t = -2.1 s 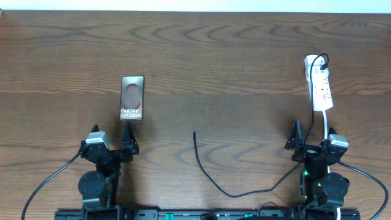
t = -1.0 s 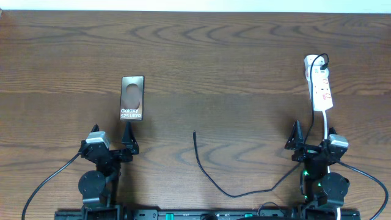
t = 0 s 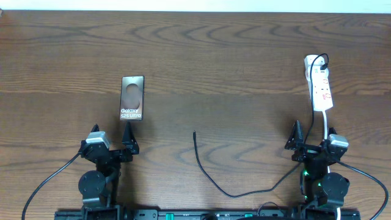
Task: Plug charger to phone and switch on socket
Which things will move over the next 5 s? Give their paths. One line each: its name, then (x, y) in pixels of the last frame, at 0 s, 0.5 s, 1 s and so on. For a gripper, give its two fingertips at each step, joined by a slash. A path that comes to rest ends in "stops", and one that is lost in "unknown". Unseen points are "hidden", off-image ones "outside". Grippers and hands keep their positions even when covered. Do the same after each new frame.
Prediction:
robot's left gripper: (99, 128)/(128, 125) (100, 127)/(130, 125) (98, 119)/(129, 118) (94, 83)/(126, 77) (109, 81)/(130, 77) (106, 81)/(136, 77) (103, 73)/(133, 69) (111, 83)/(139, 79) (116, 93)/(143, 90) (117, 98)/(144, 96) (118, 101)/(144, 99)

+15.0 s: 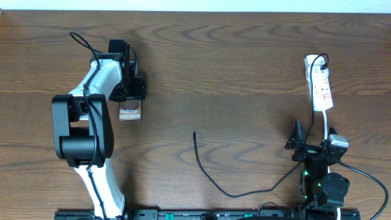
Galaxy S25 Ultra phone: (131, 98) (131, 90) (133, 80) (147, 75) (150, 70) (149, 66) (148, 65) (147, 64) (144, 67) (140, 80) (139, 87)
robot's left gripper: (122, 99)/(141, 98) (113, 77)/(135, 77) (121, 79)/(142, 77) (147, 82)/(158, 66) (151, 78)/(152, 55) (150, 74)/(148, 50) (150, 74)/(147, 49) (150, 72)/(147, 47) (145, 75)/(144, 50) (135, 93)/(139, 70) (132, 97)/(138, 76)

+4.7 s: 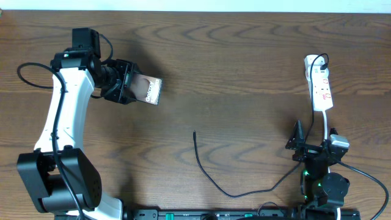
robot's left gripper: (134, 96)/(140, 75) (132, 95)/(137, 74) (131, 95)/(137, 73) (133, 96)/(138, 75) (142, 98)/(144, 77) stops
robot's right gripper: (299, 122)/(331, 129) (292, 120)/(323, 122) (272, 72)/(296, 66) (230, 58)/(234, 61) (183, 76)/(190, 80) (176, 78)/(181, 81) (177, 79)/(180, 80) (173, 82)/(176, 83) stops

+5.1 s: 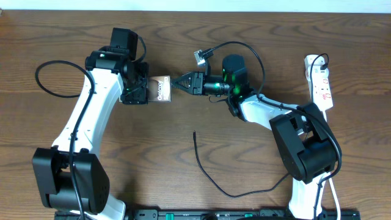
Galaxy S25 Ultra phone: (145, 89) (145, 88) (145, 87) (148, 88) (157, 89) (160, 89) (161, 89) (161, 88) (161, 88) (162, 88) (172, 84)
robot's left gripper: (144, 99)/(145, 78) (144, 98)/(145, 77) (143, 98)/(144, 76) (145, 98)/(146, 76) (156, 98)/(158, 76) (159, 97)/(161, 75) (160, 97)/(162, 75) (160, 97)/(162, 75) (160, 97)/(162, 75) (160, 101)/(162, 73) (160, 102)/(165, 74)
robot's right gripper: (172, 82)/(174, 83) (172, 82)/(174, 83) (170, 82)/(175, 83) (168, 84)/(172, 85) (163, 87)/(168, 88) (163, 87)/(167, 88) (164, 88)/(166, 88) (165, 88)/(165, 88) (165, 87)/(165, 87) (165, 87)/(165, 87) (174, 85)/(174, 85)

